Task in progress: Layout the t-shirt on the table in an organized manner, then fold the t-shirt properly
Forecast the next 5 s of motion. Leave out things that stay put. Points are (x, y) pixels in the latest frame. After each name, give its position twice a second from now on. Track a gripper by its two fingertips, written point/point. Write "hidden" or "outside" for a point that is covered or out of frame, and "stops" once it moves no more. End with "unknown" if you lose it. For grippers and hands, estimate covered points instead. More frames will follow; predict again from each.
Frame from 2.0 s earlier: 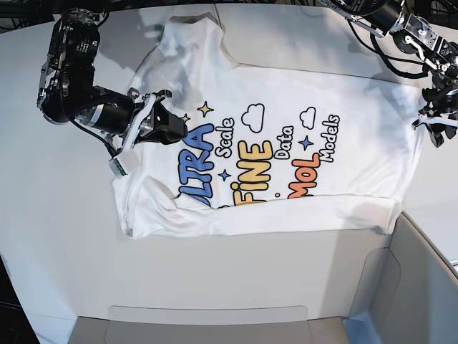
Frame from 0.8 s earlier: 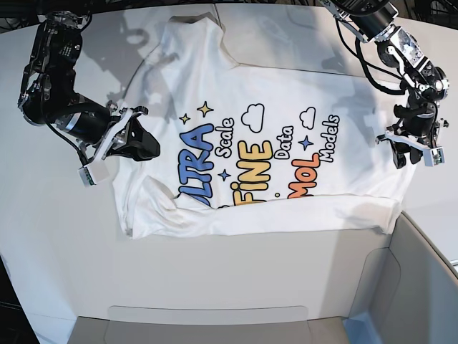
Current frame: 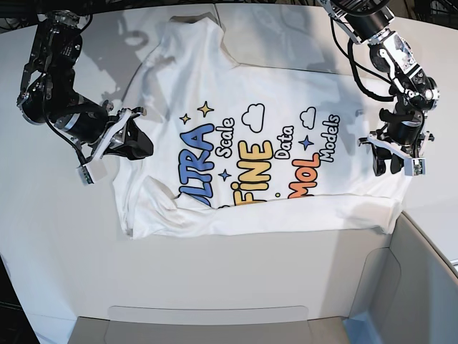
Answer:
robot's left gripper: (390, 170)/(375, 171) (391, 171)/(377, 171) (391, 171)/(377, 171) (375, 178)/(360, 177) (361, 198)/(346, 196) (355, 199)/(340, 195) (355, 198)/(339, 195) (354, 193)/(339, 190) (353, 189)/(338, 186) (352, 183)/(338, 180) (353, 183)/(338, 180)
robot's right gripper: (148, 154)/(142, 156) (148, 154)/(142, 156) (148, 155)/(142, 156) (124, 191)/(118, 192) (113, 197)/(107, 198) (116, 204)/(110, 204) (130, 209)/(125, 208) (157, 203)/(151, 203) (126, 206)/(121, 205) (124, 208)/(118, 208) (124, 208)/(118, 208)

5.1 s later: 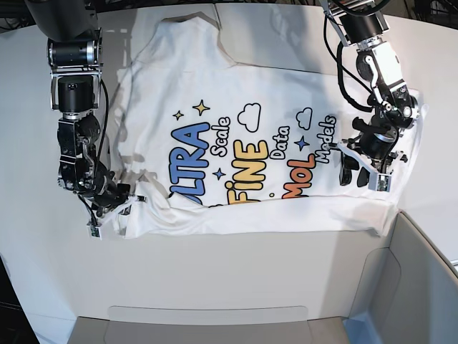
robot's left gripper: (353, 183)/(338, 180) (352, 184)/(338, 181) (352, 184)/(337, 180) (352, 182)/(337, 179) (352, 181)/(337, 178) (359, 176)/(344, 173) (418, 151)/(399, 153) (414, 141)/(395, 143) stops
robot's right gripper: (125, 211)/(120, 209) (138, 212)/(133, 211) (147, 215)/(147, 215) (105, 269)/(105, 268) (146, 230)/(142, 229) (167, 190)/(163, 190) (156, 124)/(152, 124) (143, 70)/(140, 69) (138, 59)/(135, 58) (146, 62)/(137, 56) (155, 63)/(148, 57)

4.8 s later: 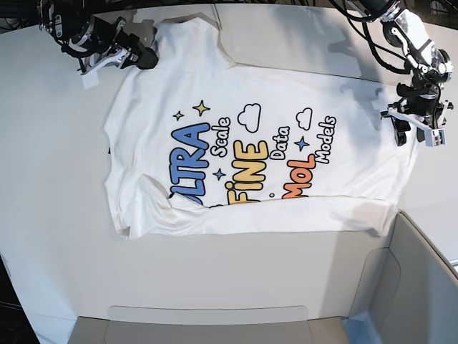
robot's left gripper: (413, 141)/(395, 143) (413, 141)/(395, 142) (410, 140)/(392, 142) (424, 131)/(407, 135) (443, 105)/(430, 115) (436, 103)/(422, 112) (434, 99)/(420, 108) (428, 99)/(422, 103) (419, 110)/(407, 114) (414, 113)/(414, 113) (428, 98)/(428, 98)
robot's right gripper: (150, 64)/(142, 58) (143, 59)/(135, 52) (150, 61)/(142, 55) (174, 63)/(165, 57) (172, 61)/(163, 55) (172, 61)/(163, 55) (172, 60)/(163, 55) (172, 61)/(163, 56) (168, 60)/(165, 58) (166, 61)/(165, 60) (160, 68)/(159, 68)

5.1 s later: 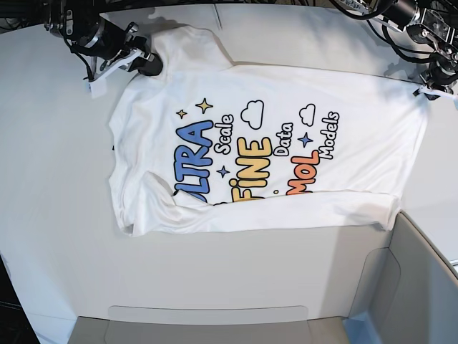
white printed t-shirt: (256, 140) (257, 143) (254, 152) (251, 161) (250, 169) (247, 176) (244, 179) (241, 181) (240, 182) stops
robot's left gripper: (429, 98)/(428, 98) (442, 104)/(441, 105) (440, 111)/(440, 112) (430, 131)/(429, 132) (433, 148)/(432, 148) (417, 158)/(416, 159) (412, 170)/(412, 170) (407, 163)/(406, 164) (412, 169)/(412, 169) (412, 170)/(412, 170) (406, 170)/(405, 171)
robot's right gripper: (154, 72)/(153, 72) (138, 80)/(137, 79) (132, 103)/(131, 103) (132, 126)/(131, 126) (128, 142)/(127, 142) (119, 160)/(118, 159) (112, 174)/(110, 174) (108, 182)/(107, 182) (107, 185)/(106, 185) (106, 193)/(105, 193) (113, 192)/(112, 191)

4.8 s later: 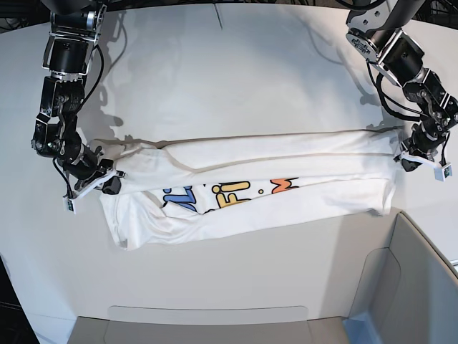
robot's left gripper: (405, 168)/(404, 169) (410, 168)/(401, 172) (429, 181)/(419, 185) (423, 162)/(413, 165) (421, 159)/(411, 162) (419, 159)/(408, 161) (419, 159)/(408, 161) (419, 159)/(408, 161) (422, 156)/(406, 159) (421, 156)/(407, 159) (415, 147)/(396, 151)
robot's right gripper: (112, 192)/(111, 191) (109, 196)/(108, 196) (110, 214)/(102, 213) (97, 196)/(88, 194) (79, 160)/(71, 157) (74, 163)/(67, 160) (98, 160)/(89, 158) (97, 158)/(91, 157) (98, 157)/(98, 157) stops

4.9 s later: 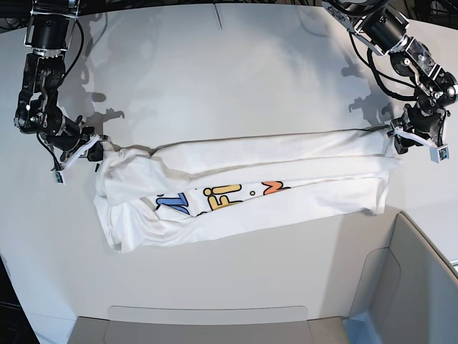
robot's left gripper: (412, 146)/(396, 151) (413, 144)/(395, 148) (409, 134)/(391, 139) (413, 132)/(396, 138) (403, 129)/(386, 136) (395, 146)/(378, 152) (395, 138)/(378, 144) (367, 149)/(360, 150) (376, 140)/(374, 140) (381, 132)/(379, 132) (381, 132)/(379, 132)
robot's right gripper: (97, 157)/(97, 157) (97, 157)/(97, 157) (97, 156)/(97, 156) (97, 155)/(97, 155) (97, 155)/(97, 155) (98, 155)/(97, 155) (98, 155)/(97, 155) (98, 153)/(98, 153) (91, 156)/(91, 156) (83, 143)/(83, 143) (87, 157)/(76, 156)

